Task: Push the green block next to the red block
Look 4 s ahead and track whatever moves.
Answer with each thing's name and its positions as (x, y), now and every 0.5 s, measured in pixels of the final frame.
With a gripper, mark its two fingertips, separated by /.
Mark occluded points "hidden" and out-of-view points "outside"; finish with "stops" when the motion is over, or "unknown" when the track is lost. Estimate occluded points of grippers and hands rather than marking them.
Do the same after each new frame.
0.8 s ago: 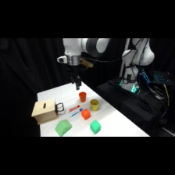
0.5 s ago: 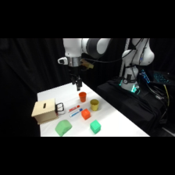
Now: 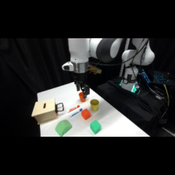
green cube block: (95, 127) (95, 127) (95, 127) (95, 127) (95, 127) (93, 124) (88, 119) (86, 117) (86, 117)
red cube block: (86, 114) (86, 114) (86, 114) (86, 114) (86, 114) hidden (84, 112) (83, 111) (83, 111)
black robot gripper: (78, 91)/(84, 98) (89, 105)/(99, 115) (99, 120)/(114, 133) (103, 131)/(120, 146) (102, 134)/(115, 148) (95, 129)/(106, 141) (88, 122)/(97, 134) (85, 118)/(93, 128) (84, 109)/(92, 118)

